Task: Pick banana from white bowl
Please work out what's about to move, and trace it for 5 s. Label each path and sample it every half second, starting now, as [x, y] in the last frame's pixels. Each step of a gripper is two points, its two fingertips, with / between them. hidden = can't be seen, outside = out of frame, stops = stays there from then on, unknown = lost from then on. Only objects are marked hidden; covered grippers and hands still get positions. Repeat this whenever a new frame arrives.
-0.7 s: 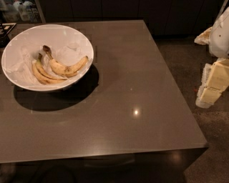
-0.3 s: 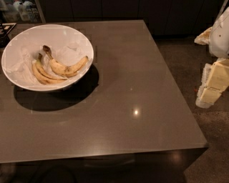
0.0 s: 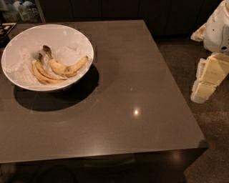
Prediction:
robot gripper: [198, 101]/[196, 91] [181, 93]/[179, 84] [168, 88]/[167, 78] [150, 81]/[149, 72] [119, 69]/[118, 61] [109, 68]/[108, 59] [92, 69]/[92, 60] [81, 68]/[82, 59] [72, 68]/[73, 59] [64, 69]/[65, 59] [61, 71]/[63, 61]

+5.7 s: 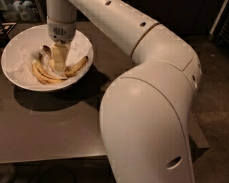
spotted yellow banana: [65, 67] [65, 67] [65, 67] [65, 67] [65, 67] [65, 67] [65, 67] [63, 66] [65, 60] [67, 53] [71, 47]
robot gripper: [59, 74]/[62, 63] [62, 75]/[65, 64] [64, 75]/[67, 64] [64, 76]/[67, 65] [65, 76]/[67, 66] [66, 76]/[68, 66] [67, 76]/[69, 67] [68, 74]/[69, 66] [71, 68]/[73, 61] [75, 61]/[76, 54] [81, 58]/[80, 50]

